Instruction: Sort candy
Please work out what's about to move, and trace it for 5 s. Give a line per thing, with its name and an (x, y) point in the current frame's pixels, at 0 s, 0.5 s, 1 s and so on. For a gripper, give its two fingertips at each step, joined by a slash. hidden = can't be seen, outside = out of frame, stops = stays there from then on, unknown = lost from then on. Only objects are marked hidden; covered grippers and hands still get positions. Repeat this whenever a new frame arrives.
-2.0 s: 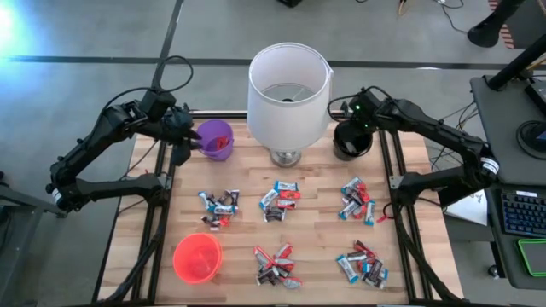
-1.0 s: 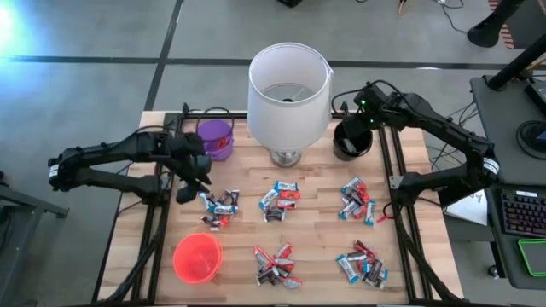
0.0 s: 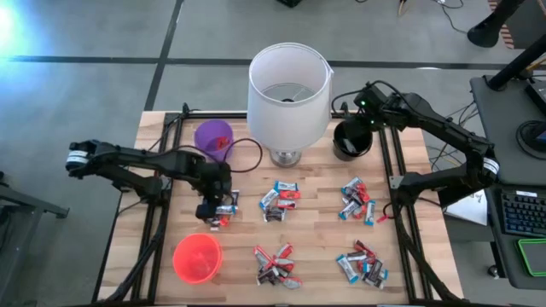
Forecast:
blue and white candy bar: (224, 210) (224, 210) (224, 210) (226, 209) (227, 207) (229, 206) (233, 198) (239, 182) (249, 176) (256, 174) (260, 174)
robot's left gripper: (222, 199)/(221, 205) (221, 203)/(220, 210) (221, 208)/(220, 215) (221, 204)/(221, 209) (221, 207)/(220, 208) (222, 206)/(222, 206) (227, 197)/(227, 197) (237, 181)/(237, 181) (250, 174)/(250, 174) (256, 174)/(256, 174) (259, 175)/(259, 175)
robot's right gripper: (357, 125)/(364, 123) (358, 126)/(365, 123) (358, 126)/(365, 123) (358, 126)/(365, 123) (359, 127)/(366, 125) (359, 128)/(366, 125) (346, 150)/(351, 147) (322, 167)/(325, 163) (299, 163)/(302, 159) (275, 179)/(277, 174) (268, 179)/(271, 174)

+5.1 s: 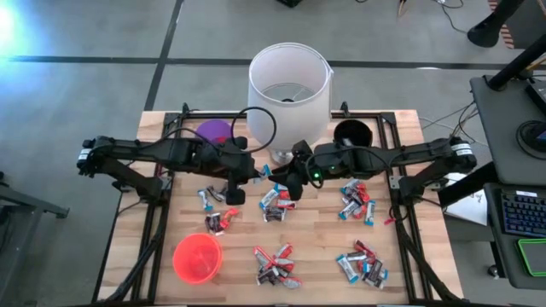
blue and white candy bar: (261, 174) (263, 173) (267, 170) (271, 168) (273, 168) (290, 177) (319, 175) hidden hidden hidden hidden
robot's left gripper: (260, 175)/(260, 175) (262, 174)/(262, 174) (267, 172)/(267, 172) (270, 173)/(270, 173) (268, 170)/(268, 174) (250, 164)/(249, 174) (232, 169)/(231, 177) (225, 169)/(224, 177) (224, 169)/(224, 177) (224, 169)/(223, 177) (213, 166)/(213, 175)
robot's right gripper: (268, 178)/(271, 173) (269, 176)/(272, 171) (268, 173)/(271, 168) (270, 168)/(270, 167) (272, 170)/(272, 170) (290, 179)/(290, 179) (327, 172)/(328, 172) (345, 145)/(345, 145) (356, 127)/(357, 126) (352, 127)/(359, 123) (364, 141)/(372, 138)

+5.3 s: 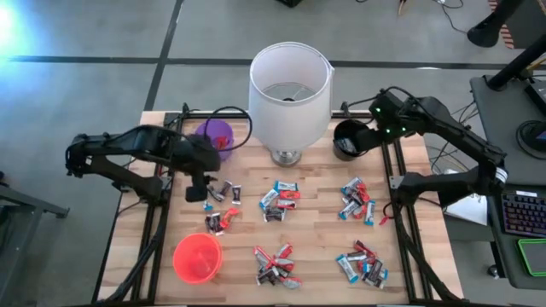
dark brown candy bar: (274, 217) (274, 217) (274, 217) (274, 217) (274, 217) (274, 217) (274, 217) (271, 217) hidden (238, 221) (210, 233)
robot's left gripper: (218, 172)/(218, 180) (233, 190)/(232, 197) (248, 198)/(247, 205) (259, 205)/(258, 212) (271, 210)/(269, 217) (271, 214)/(270, 220) (273, 217)/(272, 221) (269, 219)/(269, 219) (260, 218)/(260, 218) (231, 222)/(231, 222) (204, 236)/(204, 236)

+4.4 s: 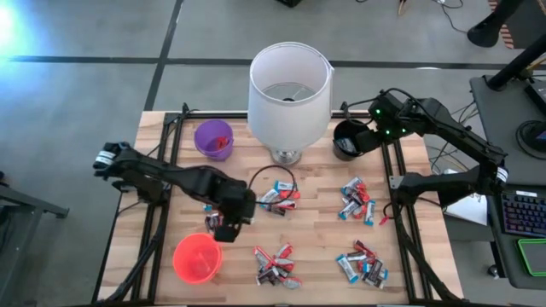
dark brown candy bar: (244, 219) (214, 229) (198, 246) (198, 252) (204, 258) stops
robot's left gripper: (240, 221)/(240, 221) (207, 233)/(207, 233) (193, 251)/(193, 251) (192, 250)/(191, 255) (193, 239)/(191, 246) (198, 213)/(197, 220) (191, 195)/(191, 202) (185, 190)/(185, 198) (180, 187)/(179, 194) stops
robot's right gripper: (367, 143)/(373, 140) (366, 142)/(373, 140) (365, 142)/(372, 140) (359, 154)/(365, 151) (358, 167)/(362, 165) (359, 185)/(363, 181) (355, 208)/(360, 204) (343, 239)/(351, 231) (345, 261)/(354, 254) (340, 271)/(349, 265) (342, 275)/(352, 269)

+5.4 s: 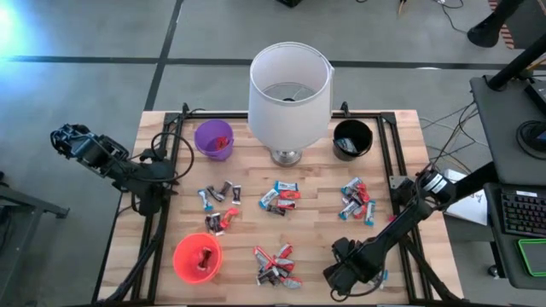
robot's left gripper: (178, 186)/(177, 193) (178, 185)/(177, 193) (178, 185)/(177, 192) (177, 183)/(177, 190) (177, 181)/(176, 188) (179, 174)/(179, 181) (180, 162)/(182, 169) (180, 162)/(182, 169) (182, 162)/(184, 169) (205, 170)/(207, 182) (242, 179)/(242, 189)
robot's right gripper: (344, 273)/(354, 267) (345, 273)/(352, 269) (348, 277)/(348, 277) (336, 255)/(336, 255) (344, 198)/(344, 198) (358, 143)/(358, 143) (354, 128)/(355, 128) (353, 128)/(358, 126) (361, 131)/(367, 129) (369, 131)/(376, 130) (370, 132)/(376, 131)

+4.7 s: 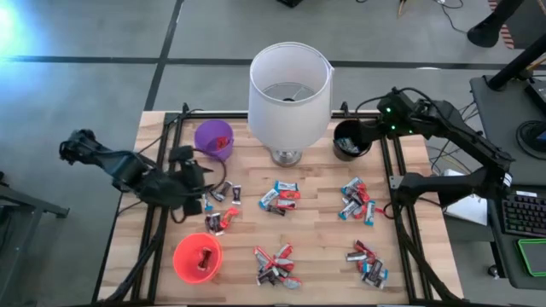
dark brown candy bar: (276, 210) (276, 210) (276, 210) (276, 210) (275, 210) (272, 211) (265, 208) (243, 192) (223, 172) (207, 154) (200, 151)
robot's left gripper: (214, 172)/(215, 183) (252, 182)/(251, 192) (269, 197)/(268, 207) (274, 202)/(273, 210) (273, 206)/(272, 214) (272, 209)/(272, 210) (264, 209)/(264, 209) (236, 190)/(236, 190) (214, 170)/(214, 170) (200, 154)/(200, 154) (194, 152)/(194, 152)
robot's right gripper: (370, 132)/(376, 131) (370, 134)/(376, 132) (373, 136)/(379, 134) (373, 137)/(379, 135) (373, 137)/(379, 135) (373, 137)/(379, 135) (373, 137)/(379, 135) (373, 138)/(379, 136) (380, 149)/(387, 148) (382, 156)/(388, 155) (382, 163)/(388, 162)

